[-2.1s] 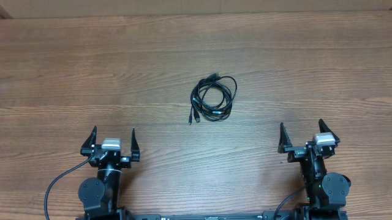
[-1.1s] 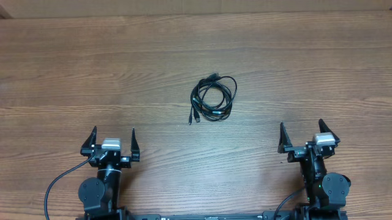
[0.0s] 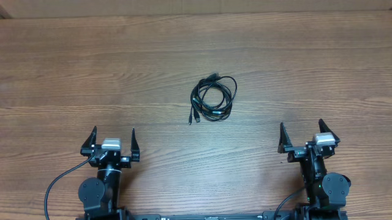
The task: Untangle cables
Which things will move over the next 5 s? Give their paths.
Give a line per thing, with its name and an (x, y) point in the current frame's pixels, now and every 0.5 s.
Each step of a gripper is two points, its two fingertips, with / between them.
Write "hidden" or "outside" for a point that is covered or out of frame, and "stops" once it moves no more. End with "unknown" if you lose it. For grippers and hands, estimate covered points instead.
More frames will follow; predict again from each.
robot's left gripper: (97, 128)/(132, 130) (97, 128)/(132, 129) (100, 127)/(137, 132) (102, 107)/(143, 124) (106, 85)/(140, 93) (125, 77)/(160, 81) (108, 82)/(146, 75) (100, 84)/(138, 76) stops
robot's right gripper: (284, 124)/(318, 120) (267, 133)/(297, 120) (267, 128)/(296, 115) (261, 120)/(285, 101) (278, 77)/(307, 74) (271, 67)/(299, 65) (239, 62)/(266, 62) (228, 79)/(251, 80) (226, 84)/(248, 85) (227, 87)/(247, 88) (236, 93)/(236, 93)

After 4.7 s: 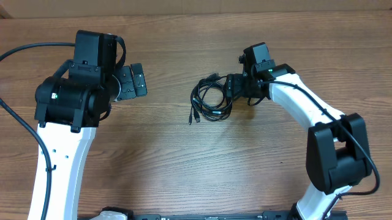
black cable with silver-tipped plug: (214, 97) (215, 99) (250, 83) (232, 84) (231, 73) (233, 62) (238, 62) (260, 63) (265, 54) (277, 64) (287, 83)
black cable with large USB plug: (211, 100) (212, 102) (245, 97) (253, 110) (252, 113) (253, 112) (252, 114) (248, 129) (251, 147) stops
thin black cable: (211, 102) (212, 104) (242, 102) (235, 126) (232, 128) (231, 124) (229, 125) (229, 127) (228, 125) stops
robot's left gripper: (99, 85)/(138, 77) (99, 85)/(138, 77) (99, 82)/(138, 75) (99, 82)/(137, 74) (97, 83)/(136, 77) (96, 87)/(135, 81) (96, 89)/(135, 85) stops
robot's right gripper: (226, 89)/(246, 90) (238, 99)/(238, 99) (268, 44)/(268, 44) (235, 34)/(235, 34) (186, 32)/(186, 32) outside outside outside outside outside outside

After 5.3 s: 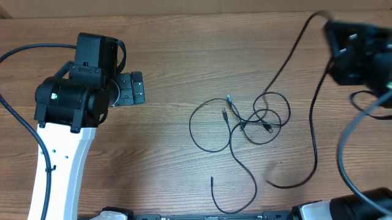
black cable with silver-tipped plug: (289, 100) (259, 110) (260, 104) (289, 69) (323, 67) (358, 65) (371, 67) (370, 77) (371, 83) stops
robot's left gripper: (96, 90)/(136, 86) (96, 90)/(136, 87) (96, 91)/(136, 88) (96, 91)/(136, 88) (96, 93)/(135, 90) (94, 102)/(134, 100) (94, 104)/(134, 102) (96, 107)/(136, 105) stops
robot's right gripper: (325, 30)/(325, 30) (269, 71)/(269, 71) (271, 55)/(271, 55) outside outside outside outside (383, 51)/outside outside outside outside

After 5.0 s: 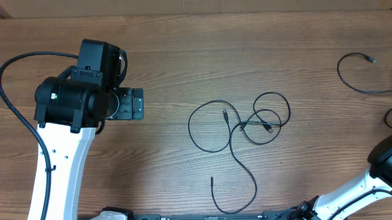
black cable with silver-tipped plug: (371, 83) (371, 83) (371, 83) (371, 83) (371, 83) (371, 83) (371, 81) (368, 73) (364, 62) (359, 50) (355, 45)
robot's left gripper: (96, 105)/(136, 105) (96, 107)/(136, 109) (98, 109)/(137, 110) (99, 109)/(138, 110) (100, 112)/(139, 113) (100, 112)/(139, 113) (100, 111)/(140, 112) (102, 110)/(141, 111) (103, 110)/(142, 111) stops
robot's right gripper: outside outside/(383, 138) outside outside outside/(391, 148) outside/(387, 148) outside/(386, 122) outside (380, 35)/(380, 35) (341, 60)/(341, 60) (333, 48)/(361, 52)

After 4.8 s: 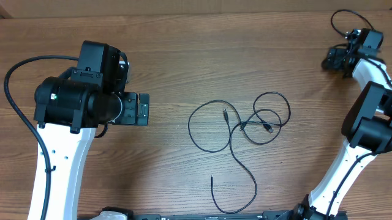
black cable with silver-tipped plug: (356, 43) (353, 48) (351, 52) (350, 54) (350, 54) (350, 54) (351, 54) (361, 57) (364, 58) stops
robot's left gripper: (106, 110)/(145, 111) (106, 108)/(145, 109) (107, 108)/(145, 109) (106, 110)/(145, 111) (107, 105)/(145, 106) (107, 105)/(145, 106) (106, 109)/(145, 110) (101, 113)/(140, 114) (98, 106)/(138, 107) (87, 44)/(132, 42) (72, 19)/(122, 17)
robot's right gripper: (331, 57)/(358, 62) (355, 16)/(386, 25) (311, 71)/(329, 86) (308, 54)/(314, 74) (329, 64)/(331, 65) (315, 66)/(315, 66) (321, 78)/(321, 78) (363, 64)/(363, 64) (366, 53)/(368, 54) outside (313, 24)/(349, 34)

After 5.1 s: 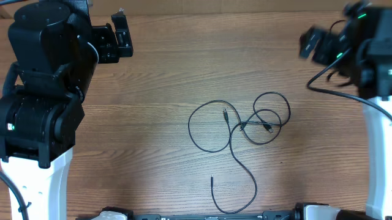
black cable with large USB plug: (251, 147) (251, 147) (251, 147) (251, 148) (253, 138) (271, 90) (286, 57) (288, 74) (278, 110) stops
thin black cable: (229, 125) (229, 125) (229, 125) (229, 125) (230, 123) (234, 115) (237, 113) (240, 122) stops
robot's left gripper: (71, 19)/(122, 16) (61, 24)/(114, 20) (62, 31)/(114, 28) (64, 36)/(115, 33) (65, 40)/(116, 38) (65, 41)/(116, 39) (66, 43)/(117, 41) (68, 48)/(118, 46) (69, 51)/(118, 49) stops
robot's right gripper: (301, 43)/(335, 53) (286, 81)/(317, 90) (276, 103)/(298, 121) (280, 124)/(284, 131) (281, 125)/(281, 125) (304, 60)/(304, 60) outside outside outside (343, 9)/(375, 32) (286, 63)/(311, 83)

